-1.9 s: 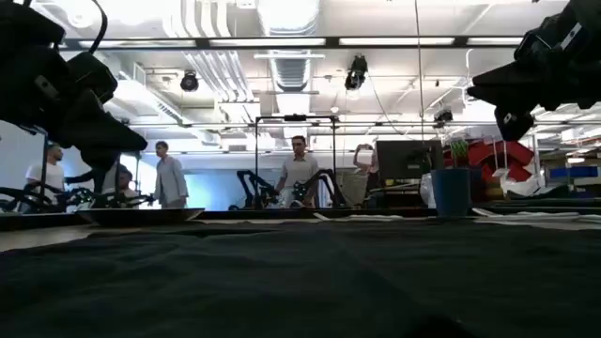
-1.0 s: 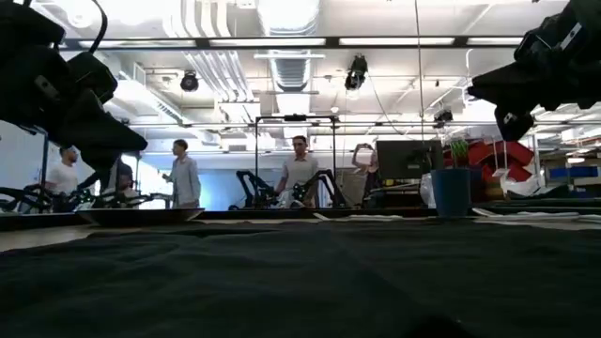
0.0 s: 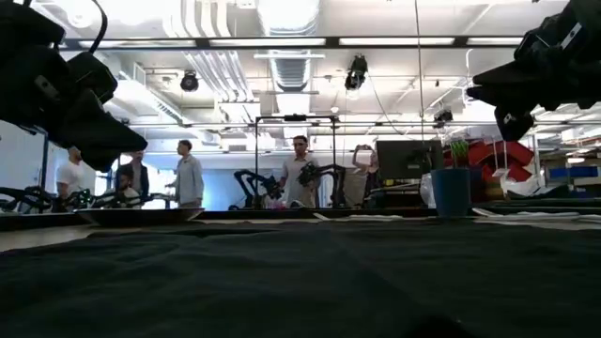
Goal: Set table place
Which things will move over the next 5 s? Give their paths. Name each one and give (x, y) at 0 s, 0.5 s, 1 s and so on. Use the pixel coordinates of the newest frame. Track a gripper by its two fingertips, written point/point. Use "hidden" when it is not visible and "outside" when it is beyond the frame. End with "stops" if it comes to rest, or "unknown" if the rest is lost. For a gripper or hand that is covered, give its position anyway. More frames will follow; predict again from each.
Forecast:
left gripper: (147, 143)/(145, 147) (147, 143)/(145, 147) (147, 143)/(145, 147) (153, 141)/(151, 146) (160, 122)/(158, 127) (168, 101)/(166, 110) (168, 34)/(168, 43) outside (186, 74)/(182, 71) (192, 87)/(186, 85) (189, 109)/(183, 107)
right gripper: (471, 80)/(467, 91) (471, 80)/(467, 91) (471, 80)/(468, 90) (471, 67)/(466, 82) (469, 68)/(466, 78) (467, 57)/(463, 70) (484, 0)/(482, 0) outside (436, 22)/(431, 17) (449, 44)/(444, 40) (458, 74)/(453, 71)

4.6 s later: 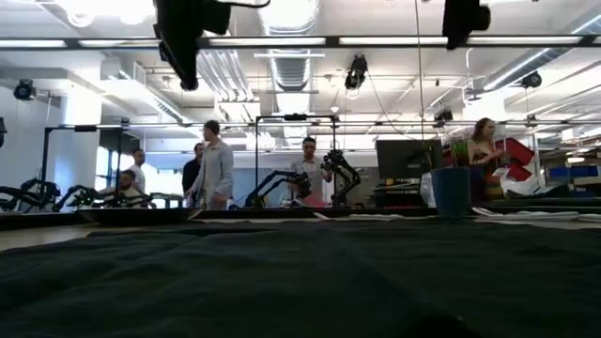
left gripper: (193, 90)/(187, 88) (188, 114)/(182, 111) (182, 137)/(177, 134) (183, 137)/(178, 134) (191, 137)/(186, 134) (196, 173)/(191, 170) (201, 210)/(196, 206) (203, 216)/(196, 213) (202, 201)/(191, 200) (210, 182)/(206, 181) (208, 192)/(203, 192)
right gripper: (452, 50)/(447, 46) (459, 80)/(455, 77) (467, 110)/(462, 109) (460, 109)/(455, 107) (457, 109)/(453, 107) (454, 126)/(447, 120) (450, 143)/(442, 134) (450, 155)/(441, 146) (453, 166)/(443, 158) (451, 192)/(441, 182) (451, 221)/(441, 214)

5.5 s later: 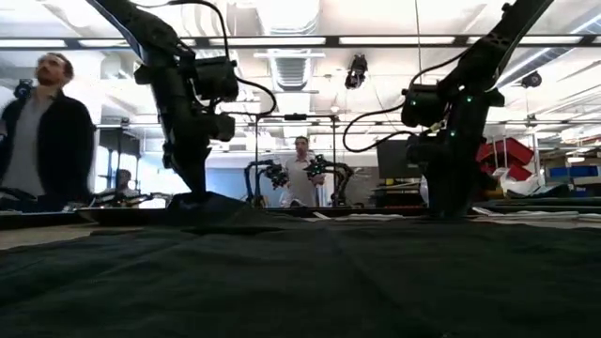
dark cloth napkin: (303, 272) (304, 270) (305, 267) (307, 261) (310, 255) (312, 249) (313, 243) (315, 234) (320, 206) (319, 200) (317, 194)
left gripper: (203, 196)/(198, 195) (200, 199)/(196, 198) (202, 194)/(198, 193) (200, 180)/(195, 179) (196, 164)/(191, 163) (192, 152)/(187, 151) (184, 141)/(178, 140) (170, 115)/(162, 114) (146, 62)/(136, 61) (124, 52)/(111, 50) (103, 41)/(85, 40)
right gripper: (451, 222)/(443, 219) (452, 215)/(446, 213) (451, 203)/(445, 201) (454, 182)/(447, 181) (458, 160)/(451, 159) (463, 138)/(457, 137) (472, 123)/(466, 122) (482, 98)/(474, 96) (516, 45)/(506, 43) (543, 35)/(531, 33) (570, 25)/(557, 23)

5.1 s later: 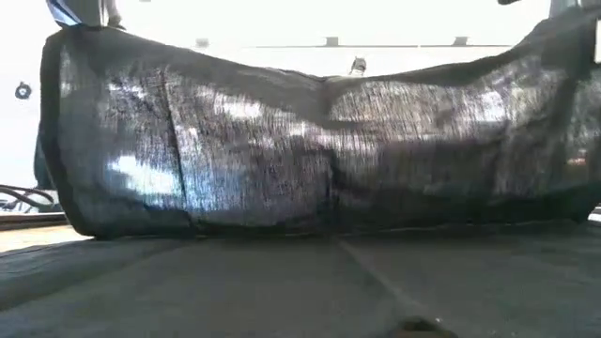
dark cloth napkin: (316, 192) (299, 237) (302, 282) stops
left gripper: (99, 39)/(80, 38) (4, 130)/(0, 130) (0, 217)/(0, 217) (8, 216)/(8, 217) (51, 195)/(48, 199) (93, 174)/(87, 181) (157, 149)/(149, 159) (268, 127)/(260, 142) (303, 118)/(295, 135) (227, 155)/(218, 164) (107, 215)/(97, 212)
right gripper: (576, 23)/(562, 21) (599, 103)/(599, 103) outside outside outside outside (488, 73)/(490, 85) (451, 109)/(454, 118) (442, 123)/(446, 133) (437, 120)/(443, 129) (427, 114)/(433, 124)

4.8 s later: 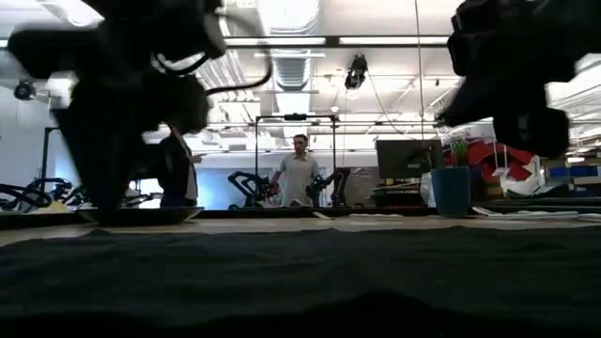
dark cloth napkin: (304, 283) (304, 283) (304, 282) (304, 281) (308, 276) (326, 256) (353, 242) (387, 237) (417, 236) (445, 244) (445, 244)
left gripper: (113, 219)/(101, 217) (100, 209)/(90, 206) (99, 218)/(89, 216) (98, 227)/(87, 226) (107, 230)/(97, 229) (158, 207)/(149, 206) (207, 192)/(200, 192) (260, 187)/(255, 187) (297, 189)/(292, 188) (313, 175)/(309, 177) (281, 177)/(275, 179)
right gripper: (439, 117)/(445, 126) (410, 109)/(415, 121) (410, 108)/(416, 123) (410, 107)/(418, 124) (410, 107)/(419, 126) (412, 110)/(420, 127) (415, 115)/(422, 131) (416, 116)/(424, 132) (416, 116)/(424, 132) (428, 131)/(436, 146) (509, 196)/(519, 201)

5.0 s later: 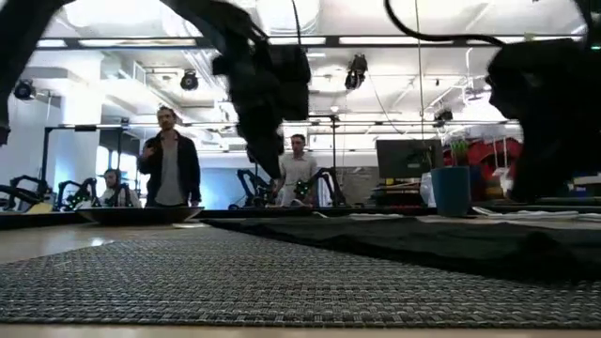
dark cloth napkin: (445, 244) (445, 244) (445, 244) (445, 244) (445, 244) (445, 244) (433, 248) (402, 258) (315, 275) (296, 277) (296, 277)
left gripper: (281, 177)/(275, 179) (216, 150)/(207, 148) (230, 153)/(221, 155) (243, 156)/(236, 162) (323, 185)/(313, 194) (404, 214)/(391, 225) (412, 244)/(396, 253) (312, 277)/(293, 277) (139, 244)/(120, 244) (131, 121)/(121, 122) (223, 163)/(217, 169)
right gripper: (509, 196)/(519, 201) (590, 199)/(599, 207) (560, 189)/(573, 201) (531, 179)/(545, 195) outside outside outside outside outside outside (454, 125)/(458, 141)

